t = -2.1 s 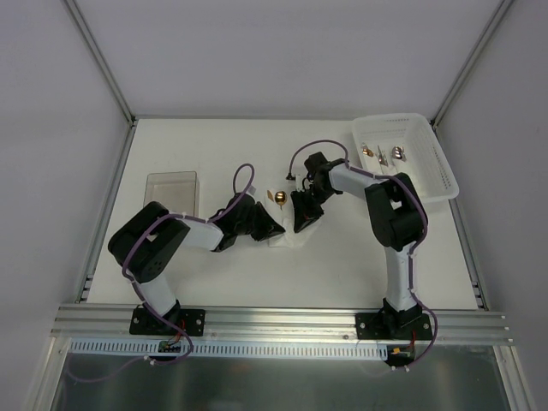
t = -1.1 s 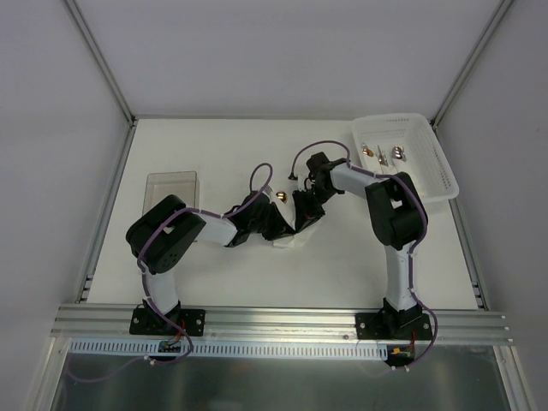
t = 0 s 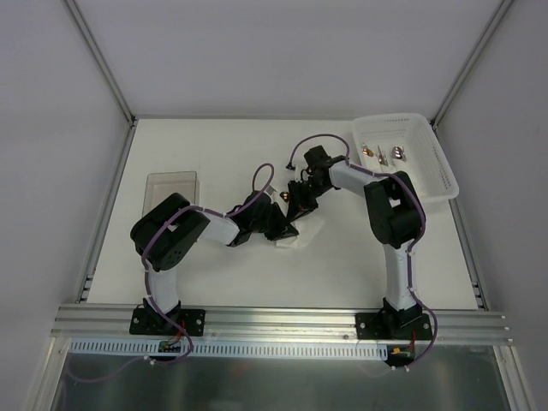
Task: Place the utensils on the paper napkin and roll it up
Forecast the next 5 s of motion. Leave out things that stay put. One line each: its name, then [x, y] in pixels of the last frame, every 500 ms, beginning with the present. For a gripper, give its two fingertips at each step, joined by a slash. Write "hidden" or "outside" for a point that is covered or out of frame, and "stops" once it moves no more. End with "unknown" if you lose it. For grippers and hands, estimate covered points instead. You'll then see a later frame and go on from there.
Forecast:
robot's left gripper: [297, 234]/[297, 233] [295, 234]/[297, 233] [284, 233]/[288, 232] [290, 235]/[293, 234] [290, 236]/[292, 236] [291, 236]/[292, 236] [290, 238]/[292, 237] [283, 234]/[286, 233] [283, 237]/[286, 236] [288, 239]/[289, 238] [294, 239]/[295, 239]
robot's right gripper: [287, 220]/[289, 220] [289, 223]/[289, 223] [289, 223]/[289, 223] [289, 223]/[289, 223] [288, 223]/[289, 223] [289, 226]/[290, 226] [288, 229]/[290, 228] [287, 231]/[289, 231] [287, 231]/[289, 231] [287, 232]/[289, 231] [301, 219]/[309, 218]

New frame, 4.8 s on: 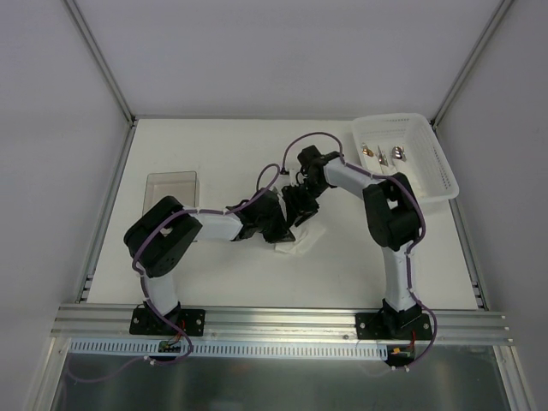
robot's left gripper: [292, 239]/[293, 239] [295, 239]/[296, 239] [294, 238]/[294, 237] [295, 237]/[295, 237] [288, 238]/[289, 238] [280, 236]/[282, 236] [285, 231]/[287, 229] stops
robot's right gripper: [289, 226]/[296, 225] [309, 218]/[316, 217] [304, 220]/[311, 220] [291, 224]/[295, 224] [292, 232]/[293, 232] [293, 225]/[294, 225] [292, 226]/[294, 225] [292, 226]/[294, 225] [292, 226]/[294, 225] [298, 211]/[306, 207] [309, 212]/[321, 213]

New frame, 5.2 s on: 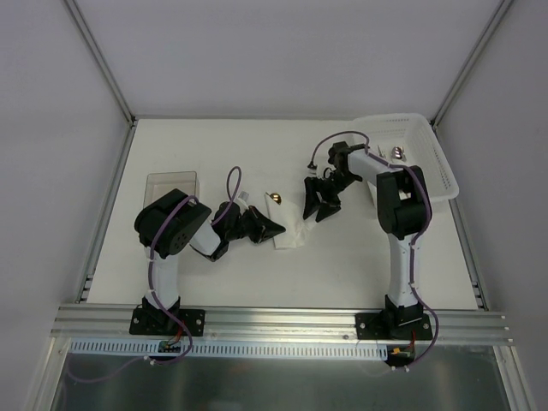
white paper napkin: [289, 223] [288, 223] [288, 223] [288, 223] [288, 223] [285, 223] [280, 223] [278, 223] [276, 225] stops
robot's left gripper: [283, 228]/[283, 228] [283, 228]/[283, 228] [282, 229]/[283, 228] [282, 229]/[283, 228] [282, 229]/[283, 228] [282, 229]/[283, 228] [282, 229]/[283, 228] [281, 229]/[281, 228] [276, 230]/[278, 229] [272, 235]/[274, 234] [275, 234]/[275, 233]
robot's right gripper: [305, 218]/[316, 221] [296, 224]/[306, 228] [303, 237]/[313, 244] [295, 234]/[306, 242] [299, 215]/[307, 222] [298, 219]/[299, 220] [279, 217]/[279, 217] [276, 221]/[276, 221] [280, 225]/[280, 225] [282, 227]/[282, 227] [274, 222]/[274, 222]

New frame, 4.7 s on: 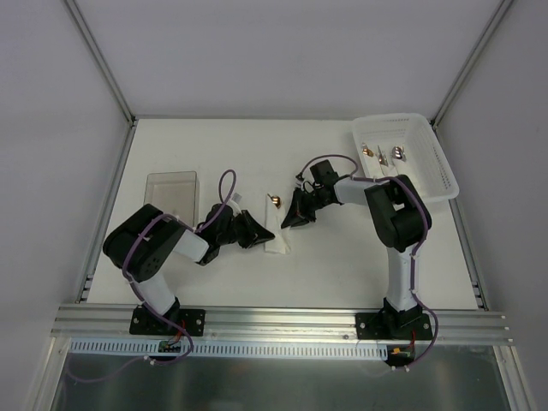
robot's left gripper: [272, 236]/[274, 235] [275, 234]/[276, 233] [275, 234]/[275, 234] [274, 234]/[275, 234] [263, 235]/[265, 234] [253, 235]/[254, 234] [257, 224]/[257, 224] [271, 241]/[271, 240] [276, 240]/[277, 240] [279, 240]/[279, 239] [282, 240]/[282, 239]
robot's right gripper: [282, 227]/[282, 227] [270, 220]/[270, 220] [269, 227]/[269, 227] stops

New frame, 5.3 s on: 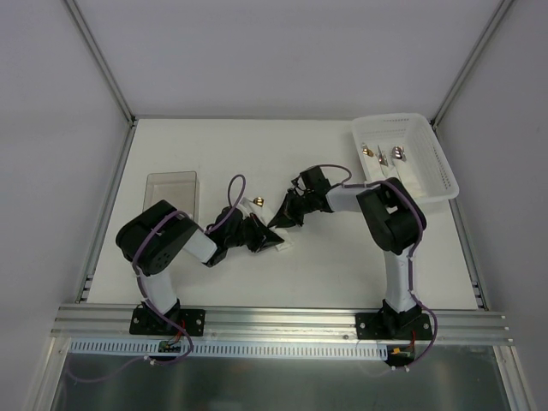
robot's left gripper: [282, 240]/[282, 239] [263, 231]/[267, 228] [242, 210]/[246, 207] [256, 204]/[258, 203] [264, 207]/[265, 206] [266, 213]/[267, 212] [262, 220]/[263, 220] [267, 203]/[268, 203] [267, 219]/[268, 218] [266, 225]/[267, 224] [266, 225]/[267, 225]
robot's right gripper: [268, 227]/[268, 227] [260, 219]/[268, 228] [257, 218]/[268, 228] [258, 221]/[268, 228] [258, 223]/[268, 229] [256, 224]/[268, 229] [256, 225]/[268, 229] [257, 226]/[268, 229] [257, 226]/[268, 229] [260, 228]/[268, 231] [269, 224]/[270, 224]

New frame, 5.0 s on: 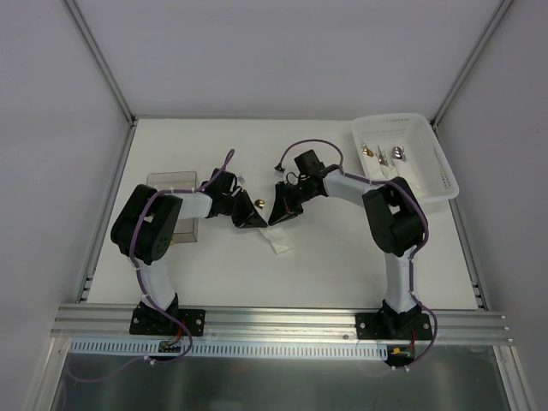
robot's left gripper: [266, 225]/[267, 225] [266, 225]/[267, 225] [264, 220]/[266, 219] [268, 231]/[269, 231] [269, 234]/[269, 233] [268, 236]/[269, 236] [268, 236]/[268, 236] [261, 233]/[262, 232] [266, 232]/[267, 232] [268, 232]/[269, 232] [269, 228]/[271, 227]
robot's right gripper: [269, 223]/[270, 224] [271, 234]/[271, 234] [269, 237]/[269, 237] [268, 237]/[268, 237] [273, 233]/[275, 234] [272, 225]/[273, 226] [280, 235]/[280, 235] [278, 239]/[278, 239] stops

